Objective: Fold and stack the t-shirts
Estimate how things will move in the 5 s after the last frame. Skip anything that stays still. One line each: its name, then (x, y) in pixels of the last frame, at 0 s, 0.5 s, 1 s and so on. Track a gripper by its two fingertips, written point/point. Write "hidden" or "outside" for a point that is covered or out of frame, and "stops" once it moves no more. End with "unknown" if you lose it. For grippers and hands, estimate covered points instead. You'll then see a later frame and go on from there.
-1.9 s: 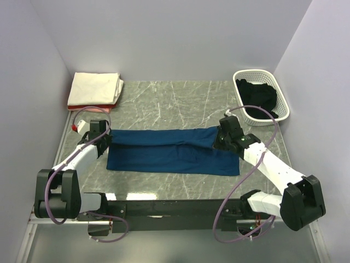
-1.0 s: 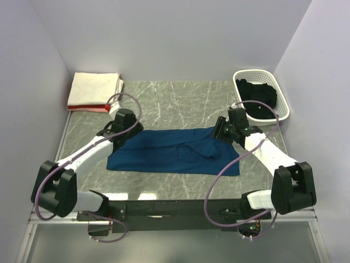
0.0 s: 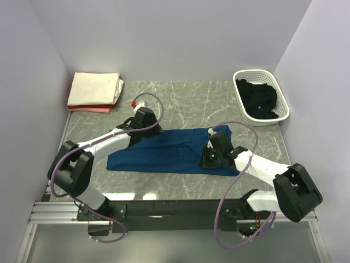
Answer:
robot's left gripper: (155, 132)/(162, 129) (178, 131)/(187, 130) (179, 134)/(189, 134) (171, 130)/(181, 129) (168, 132)/(179, 131) (168, 134)/(178, 133) (167, 134)/(177, 133) (167, 135)/(177, 134) (166, 136)/(176, 135) (165, 139)/(175, 138) (173, 147)/(183, 147)
robot's right gripper: (199, 166)/(201, 166) (213, 151)/(215, 152) (211, 145)/(216, 147) (209, 144)/(210, 144) (200, 147)/(200, 147) (203, 150)/(204, 150) (200, 149)/(201, 150) (203, 153)/(204, 154) (198, 160)/(198, 160) (190, 170)/(194, 170) (205, 149)/(214, 150)

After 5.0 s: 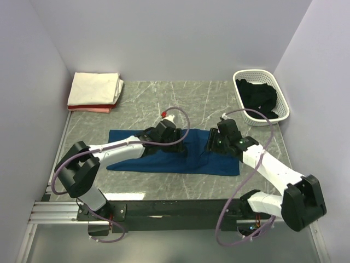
robot's left gripper: (174, 148)/(184, 148) (181, 158)/(190, 159) (186, 160)/(187, 160) (187, 160)/(187, 160) (186, 161)/(186, 161) (176, 154)/(181, 154) (161, 149)/(166, 148) (156, 148)/(161, 147) stops
robot's right gripper: (205, 148)/(214, 150) (203, 148)/(209, 149) (205, 154)/(209, 155) (209, 156)/(209, 156) (214, 165)/(215, 165) (217, 138)/(225, 143) (224, 137)/(227, 140) (221, 140)/(224, 142) (221, 134)/(222, 134) (224, 132)/(224, 132) (229, 127)/(229, 127)

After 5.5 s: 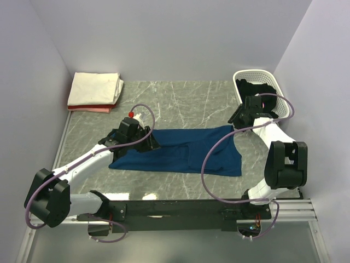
blue t-shirt: (177, 150) (177, 150) (177, 150) (177, 150) (177, 150) (177, 150) (177, 150) (177, 150) (177, 150) (172, 144) (172, 145)
robot's left gripper: (156, 147)/(160, 146) (156, 148)/(161, 147) (156, 148)/(161, 147) (156, 150)/(160, 149) (156, 150)/(160, 149) (154, 148)/(159, 146) (153, 148)/(158, 146) (152, 146)/(157, 145) (142, 156)/(145, 154) (140, 159)/(143, 157) (150, 177)/(154, 175)
robot's right gripper: (229, 122)/(235, 126) (223, 145)/(227, 148) (215, 155)/(219, 158) (220, 164)/(224, 167) (220, 168)/(220, 168) (217, 168)/(217, 168) (215, 163)/(218, 164) (212, 152)/(216, 155) (207, 151)/(212, 154) (199, 133)/(203, 135) (194, 121)/(199, 122)

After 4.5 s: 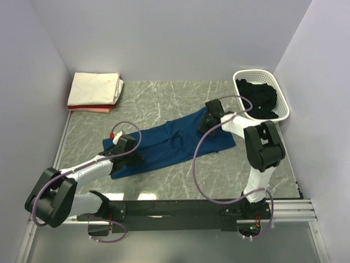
blue t-shirt: (171, 143) (172, 145) (171, 144) (170, 145) (171, 142) (157, 137) (147, 135) (145, 134) (145, 134) (155, 140) (160, 148)
robot's left gripper: (140, 160)/(143, 158) (151, 178)/(155, 176) (161, 138)/(173, 135) (178, 112)/(192, 118) (187, 120)/(198, 129) (164, 108)/(178, 108) (135, 107)/(147, 100) (139, 108)/(152, 101) (135, 105)/(148, 98) (130, 136)/(142, 129) (141, 139)/(152, 134)
robot's right gripper: (198, 132)/(203, 134) (194, 121)/(199, 122) (196, 110)/(204, 112) (224, 112)/(231, 117) (222, 129)/(229, 134) (216, 130)/(223, 134) (185, 145)/(193, 147) (163, 175)/(171, 173) (162, 177)/(163, 177) (181, 184)/(181, 184) (191, 191)/(191, 191)

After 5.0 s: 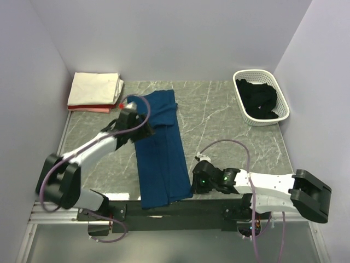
robot's left gripper: (143, 136)/(154, 132) (167, 107)/(179, 107) (169, 109)/(179, 110) (170, 107)/(177, 109) (173, 106)/(174, 107) (156, 104)/(156, 104) (109, 123)/(109, 123) (101, 139)/(106, 135) (121, 100)/(130, 94) (136, 105)/(143, 102) (136, 103)/(141, 101)
robot's right gripper: (191, 191)/(191, 191) (194, 191)/(201, 190) (197, 187)/(204, 187) (198, 186)/(205, 186) (198, 185)/(205, 185) (196, 183)/(203, 182) (190, 179)/(197, 178) (189, 180)/(195, 179) (184, 171)/(191, 170) (184, 154)/(189, 154) (175, 144)/(180, 144)

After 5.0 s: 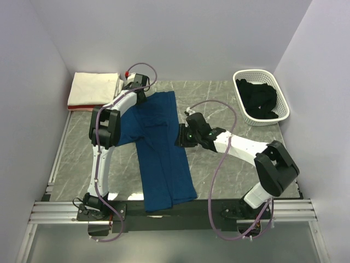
robot's right gripper: (175, 144)/(180, 144) (172, 137)/(177, 138) stops

